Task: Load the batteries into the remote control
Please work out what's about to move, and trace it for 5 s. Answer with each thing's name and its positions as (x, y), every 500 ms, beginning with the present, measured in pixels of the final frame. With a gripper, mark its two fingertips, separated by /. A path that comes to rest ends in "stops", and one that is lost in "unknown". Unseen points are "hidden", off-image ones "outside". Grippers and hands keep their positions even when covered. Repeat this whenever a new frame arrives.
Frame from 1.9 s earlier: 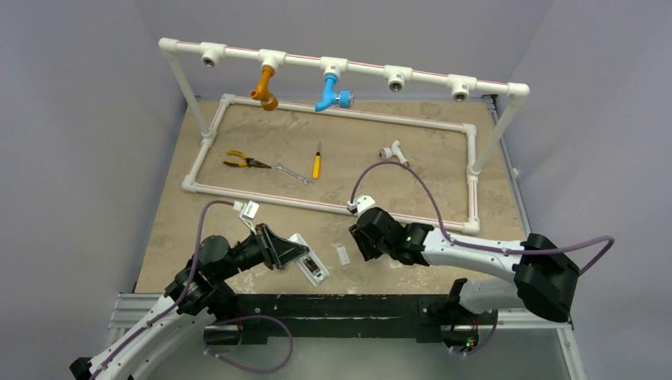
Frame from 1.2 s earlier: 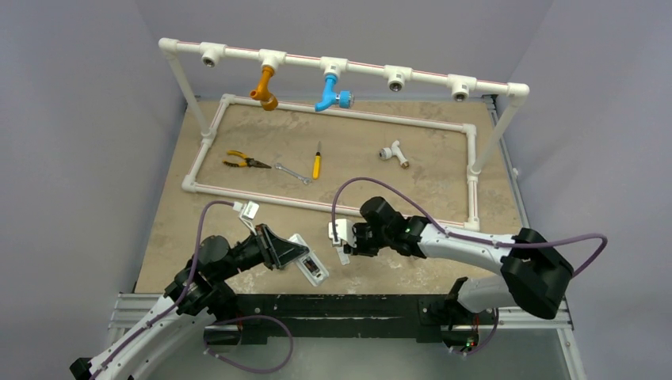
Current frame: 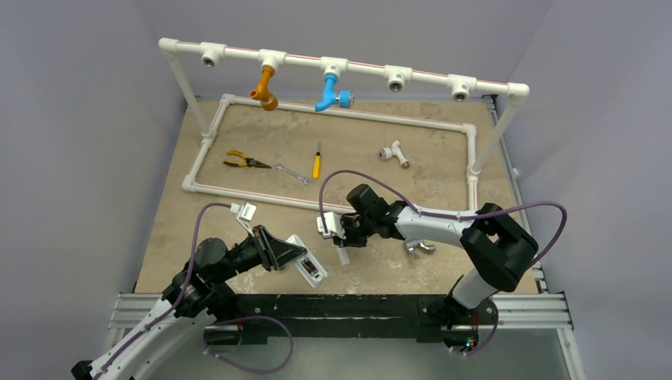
small white battery cover: (342, 254) (342, 254) (342, 254) (348, 226) (352, 217) stops
robot's right gripper: (339, 246)/(339, 242) (339, 246)/(339, 243) (340, 245)/(340, 243) (348, 215)/(348, 213) (352, 202)/(352, 201) (354, 209)/(355, 204) (354, 206)/(364, 190) (361, 227)/(381, 223) (355, 229)/(374, 228) (349, 220)/(362, 221) (348, 219)/(358, 220)

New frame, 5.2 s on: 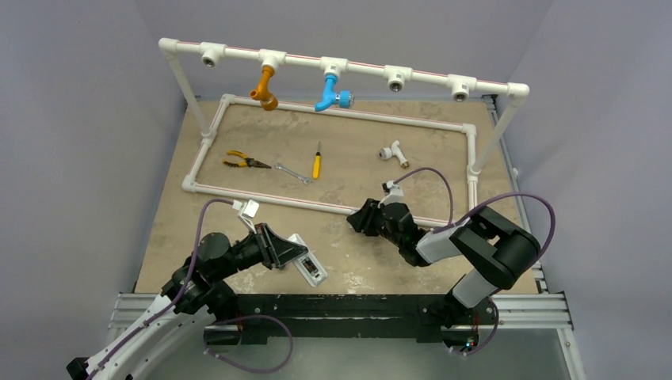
robot's right gripper: (347, 218)/(356, 219) (350, 220)/(353, 220) (353, 225)/(354, 225) (359, 243)/(360, 242) (363, 260)/(367, 256) (353, 266)/(366, 257) (361, 270)/(362, 270) (359, 270)/(360, 270) (366, 266)/(367, 265) (374, 253)/(375, 253) (371, 247)/(372, 247)

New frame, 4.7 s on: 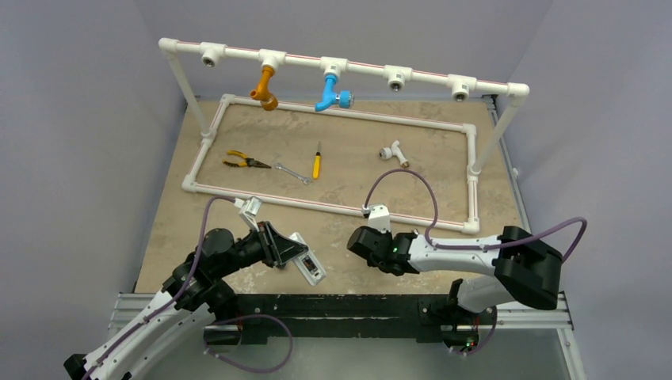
robot's right gripper: (374, 251)/(375, 251) (369, 245)/(370, 244) (354, 241)/(355, 240) (344, 245)/(346, 245) (349, 245)/(361, 238) (338, 255)/(358, 243) (334, 258)/(346, 250) (338, 258)/(348, 252) (338, 257)/(346, 252) (338, 256)/(345, 251) (346, 254)/(351, 250)

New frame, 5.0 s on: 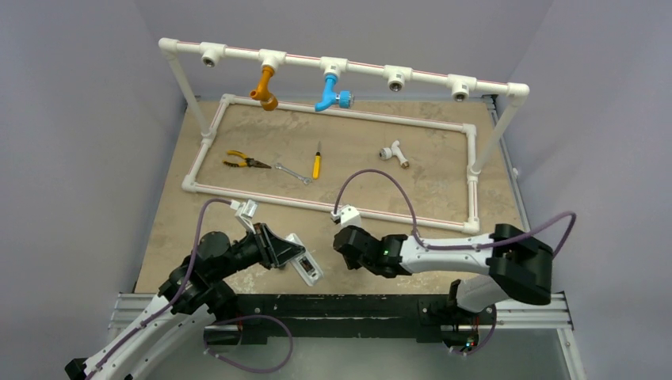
white remote control: (304, 259) (309, 251) (314, 243) stops
robot's left gripper: (301, 246)/(304, 247) (306, 233)/(308, 233) (312, 227)/(313, 226) stops
robot's right gripper: (345, 254)/(351, 251) (352, 243)/(357, 238) (342, 246)/(346, 240) (333, 249)/(337, 243) (327, 251)/(331, 244) (326, 250)/(330, 244) (326, 251)/(330, 245) (326, 250)/(330, 244) (326, 250)/(330, 244) (319, 251)/(328, 237) (325, 238)/(346, 221)

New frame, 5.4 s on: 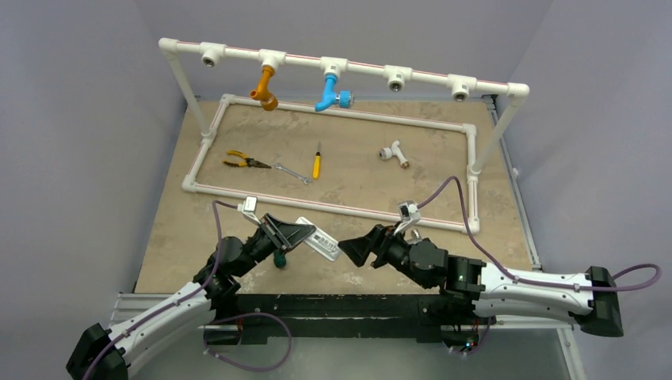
white remote control: (318, 238) (319, 239) (319, 239) (318, 239) (318, 240) (320, 240) (320, 240) (326, 236) (341, 226) (351, 236) (339, 249)
small white battery cover: (323, 244) (324, 244) (324, 245) (323, 245) (323, 245) (324, 246) (324, 246) (330, 241) (345, 231) hidden hidden
robot's left gripper: (313, 227)/(314, 226) (313, 228)/(314, 226) (313, 228)/(314, 226) (313, 228)/(314, 226) (313, 227)/(314, 226) (315, 228)/(315, 227) (317, 229)/(318, 228) (316, 229)/(317, 227) (312, 233)/(319, 228) (294, 236)/(312, 234) (294, 239)/(312, 236)
robot's right gripper: (339, 243)/(357, 238) (338, 241)/(349, 242) (331, 244)/(339, 247) (330, 244)/(335, 247) (331, 246)/(334, 247) (331, 244)/(336, 246) (326, 247)/(328, 248) (327, 245)/(328, 245) (342, 234)/(345, 233) (354, 247)/(360, 244) (345, 260)/(350, 256)

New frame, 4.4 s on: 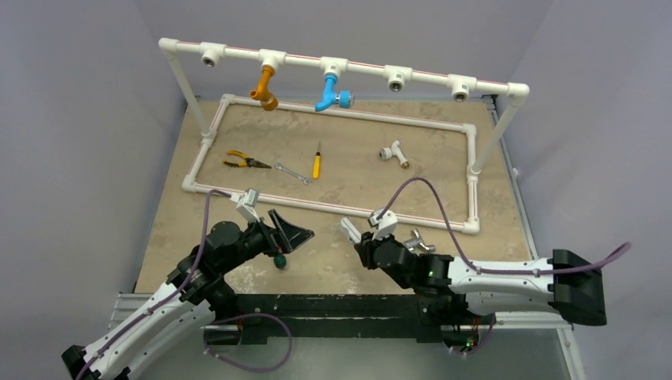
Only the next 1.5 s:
white remote control: (353, 234) (340, 247) (336, 258) (336, 262)
robot's right gripper: (356, 244)/(362, 242) (349, 259)/(354, 254) (343, 267)/(349, 261) (329, 277)/(349, 256)

